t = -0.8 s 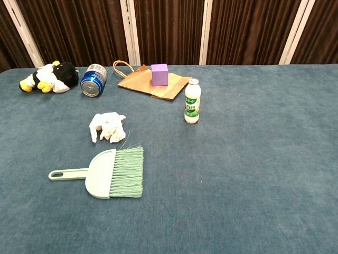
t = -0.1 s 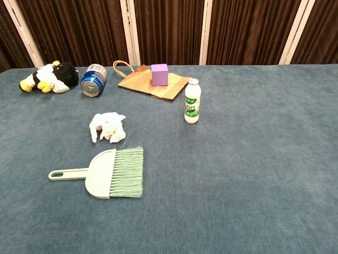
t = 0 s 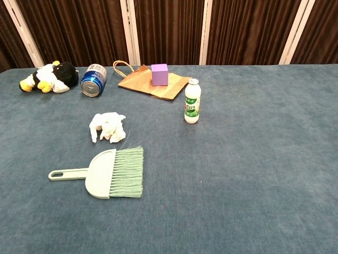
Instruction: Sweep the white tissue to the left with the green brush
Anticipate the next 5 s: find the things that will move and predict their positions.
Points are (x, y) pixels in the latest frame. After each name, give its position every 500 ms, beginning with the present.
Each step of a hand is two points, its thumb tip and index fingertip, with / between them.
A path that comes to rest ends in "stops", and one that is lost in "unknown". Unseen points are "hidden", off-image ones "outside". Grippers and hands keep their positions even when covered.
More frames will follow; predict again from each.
green hand brush: (105, 174) (105, 174) (105, 174) (105, 174) (105, 173) (125, 137) (134, 124) (92, 116) (47, 81) (55, 100) (30, 113)
crumpled white tissue: (108, 127) (108, 127) (108, 127) (108, 127) (108, 127) (108, 127) (108, 127) (83, 124) (61, 121) (53, 120) (39, 118)
five-fingered robot hand: outside (5, 168)/(16, 145) (65, 177)/(73, 162) (70, 182)/(77, 167) (69, 175)/(75, 162) (87, 130)/(93, 118) (102, 113)/(106, 103) (59, 106)/(63, 97) outside (36, 114)/(41, 105) outside

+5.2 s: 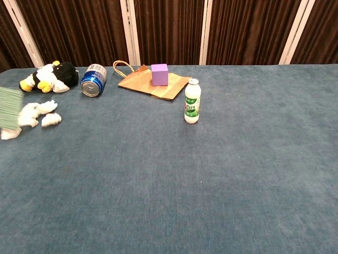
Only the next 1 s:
green hand brush: (3, 107) (6, 91) (40, 133)

